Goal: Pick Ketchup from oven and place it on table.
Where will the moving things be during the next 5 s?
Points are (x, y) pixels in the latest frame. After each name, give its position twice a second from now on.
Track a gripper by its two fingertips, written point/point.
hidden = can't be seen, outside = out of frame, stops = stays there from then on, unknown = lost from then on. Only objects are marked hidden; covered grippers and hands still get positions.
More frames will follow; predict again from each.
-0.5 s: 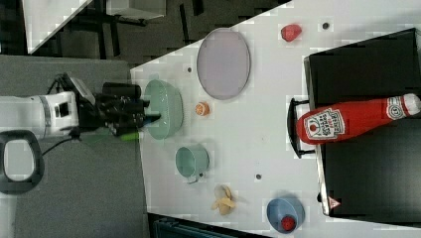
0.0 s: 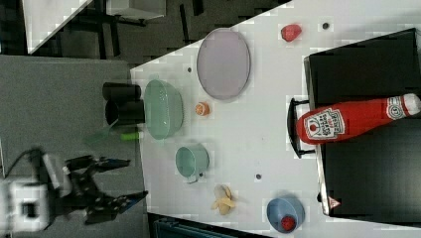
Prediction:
red plush ketchup bottle: (354, 119) (354, 119) (354, 119) (354, 119) (353, 119) (356, 116) (352, 110) (335, 101) (264, 105) (191, 106) (181, 114)
black two-finger gripper: (130, 162)/(147, 193) (188, 144)/(204, 181) (246, 126)/(260, 168) (304, 107)/(317, 156) (318, 107)/(328, 150) (324, 110)/(333, 143) (320, 109)/(330, 136) (308, 98)/(320, 130) (245, 104)/(261, 130) (182, 109)/(199, 127) (176, 118)/(192, 132)

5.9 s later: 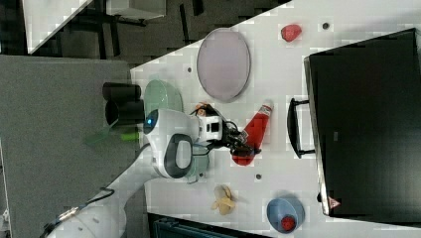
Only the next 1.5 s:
red plush ketchup bottle: (253, 135) (256, 136) (260, 137) (262, 137)
black two-finger gripper: (246, 140)/(261, 152) (197, 124)/(211, 143) (148, 109)/(161, 135) (105, 95)/(117, 128)

